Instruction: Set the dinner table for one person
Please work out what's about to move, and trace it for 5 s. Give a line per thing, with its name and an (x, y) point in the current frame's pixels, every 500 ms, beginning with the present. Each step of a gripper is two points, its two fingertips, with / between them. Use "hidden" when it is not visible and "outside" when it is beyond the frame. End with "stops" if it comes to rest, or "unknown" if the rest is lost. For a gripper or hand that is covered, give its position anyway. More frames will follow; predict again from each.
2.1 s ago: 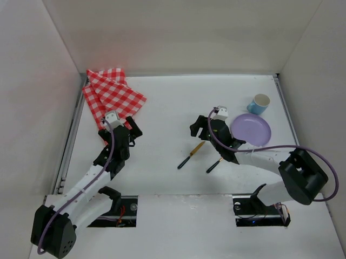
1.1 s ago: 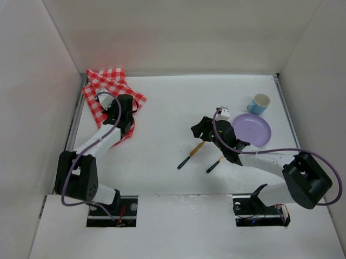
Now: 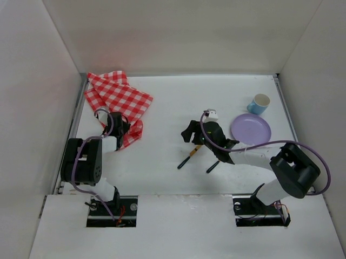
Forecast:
red checkered cloth: (117, 107) (146, 122) (151, 123) (152, 124) (152, 124) (154, 120) (156, 112) (153, 111) (151, 114) (157, 115) (170, 111)
robot's left gripper: (126, 124)/(127, 123) (154, 141)/(156, 140) (156, 143)/(158, 143) (157, 144)/(158, 143) (136, 146)/(143, 141) (137, 151)/(139, 149) (133, 132)/(134, 131) (131, 134)/(132, 133) (132, 139)/(133, 138) (132, 140)/(133, 139) (135, 137)/(135, 136)
robot's right gripper: (182, 133)/(194, 134) (179, 128)/(192, 130) (181, 127)/(193, 131) (181, 117)/(185, 120) (187, 112)/(187, 113) (190, 107)/(190, 107) (228, 104)/(228, 104) (194, 115)/(202, 120) (180, 120)/(187, 125) (180, 122)/(180, 122) (218, 120)/(218, 120)

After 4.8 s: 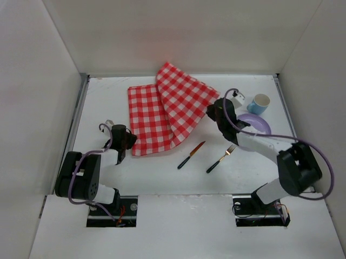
red checkered cloth: (170, 110) (169, 114) (173, 120) stops
gold knife with dark handle: (191, 155) (191, 155) (191, 155) (191, 155) (191, 155) (191, 155) (193, 160) (201, 179) (198, 181) stops
gold fork with dark handle: (221, 159) (221, 159) (221, 159) (221, 159) (221, 159) (221, 159) (222, 160) (224, 164) (230, 174) stops
robot's left gripper: (135, 137)/(135, 136) (129, 136)/(130, 135) (126, 137)/(126, 135) (120, 136)/(124, 131) (167, 154)/(171, 155) (177, 156)/(183, 158) (182, 160)/(187, 163) (193, 184)/(195, 187) (181, 171)/(186, 175) (167, 149)/(175, 151) (151, 140)/(159, 139)
robot's right gripper: (209, 107)/(209, 107) (217, 134)/(217, 134) (217, 147)/(217, 147) (214, 144)/(222, 148) (227, 136)/(227, 137) (244, 132)/(250, 138) (244, 134)/(250, 141) (248, 138)/(254, 145) (263, 138)/(268, 146) (260, 144)/(260, 145) (264, 142)/(264, 142)

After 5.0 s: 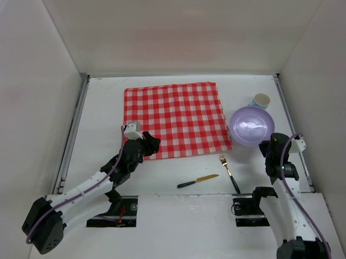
purple plate: (251, 126) (192, 125) (177, 122) (172, 121) stops
blue mug: (259, 104) (259, 104) (259, 104) (259, 104) (259, 104) (259, 104) (258, 104) (258, 104) (251, 100) (210, 84) (206, 88)
robot's left gripper: (151, 140)/(159, 139) (137, 138)/(144, 135) (132, 140)/(139, 136) (132, 140)/(139, 136) (147, 134)/(151, 132) (151, 130)/(156, 129) (151, 130)/(156, 129) (150, 132)/(156, 130) stops
robot's right gripper: (264, 142)/(264, 142) (204, 127)/(204, 127) (190, 122)/(190, 122) (186, 121)/(195, 125) (246, 96)/(247, 97) (261, 102)/(268, 108) (267, 102)/(272, 107) (267, 106)/(268, 107) (263, 99)/(263, 100) (219, 82)/(219, 82) (214, 87)/(214, 87)

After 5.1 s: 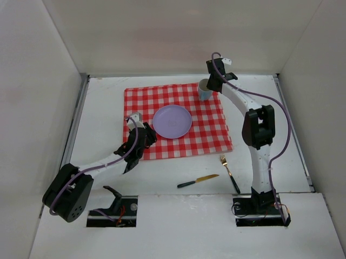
gold fork with dark handle: (230, 174) (230, 174) (230, 174) (230, 174) (230, 174) (230, 174) (230, 174) (230, 174) (229, 174) (225, 172) (225, 163)
robot's left gripper: (148, 133)/(154, 131) (148, 133)/(154, 131) (169, 139)/(175, 140) (185, 168)/(192, 175) (181, 163)/(189, 169) (177, 157)/(185, 161) (171, 153)/(179, 156) (170, 150)/(178, 153) (166, 148)/(174, 151) (164, 148)/(172, 150) (162, 147)/(170, 148)
robot's right gripper: (214, 87)/(214, 87) (211, 86)/(217, 88) (234, 91)/(236, 92) (230, 123)/(233, 125) (221, 146)/(228, 148) (227, 163)/(234, 164) (224, 171)/(230, 172) (227, 169)/(232, 170) (227, 168)/(227, 168) (224, 167)/(225, 167) (228, 157)/(228, 157)

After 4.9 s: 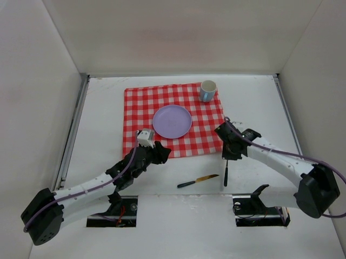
gold fork with dark handle: (227, 165) (192, 141) (156, 128) (145, 131) (145, 133) stops
robot's left gripper: (162, 147)/(170, 149) (145, 129)/(152, 128) (124, 125)/(131, 122) (122, 126)/(129, 122) (122, 125)/(129, 122) (121, 127)/(128, 124) (140, 145)/(147, 143) (164, 156)/(176, 159) (180, 166)/(191, 176) (184, 174)/(192, 184) (189, 179)/(192, 183)
robot's right gripper: (228, 158)/(228, 158) (195, 129)/(195, 129) (145, 119)/(145, 119) (143, 125)/(143, 125) (146, 129)/(146, 129) (144, 126)/(147, 125) (166, 95)/(166, 95) (187, 98)/(192, 97) (228, 126)/(229, 126) (238, 133)/(239, 134) (232, 131)/(236, 134)

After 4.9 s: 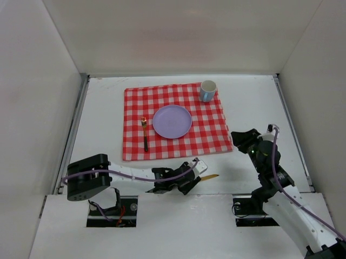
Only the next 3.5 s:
gold knife with dark handle: (198, 181) (198, 182) (209, 153) (202, 127) (198, 124) stops
robot's left gripper: (187, 178)/(192, 185) (192, 185)/(193, 188) (205, 159)/(207, 161) (201, 132)/(204, 132) (199, 131)/(202, 130) (201, 125)/(204, 125) (200, 128)/(204, 127) (201, 127)/(210, 126)
robot's right gripper: (232, 132)/(236, 134) (233, 131)/(238, 133) (235, 130)/(240, 133) (230, 134)/(235, 136) (230, 136)/(234, 138) (225, 140)/(230, 143) (224, 140)/(230, 143) (226, 139)/(228, 140)

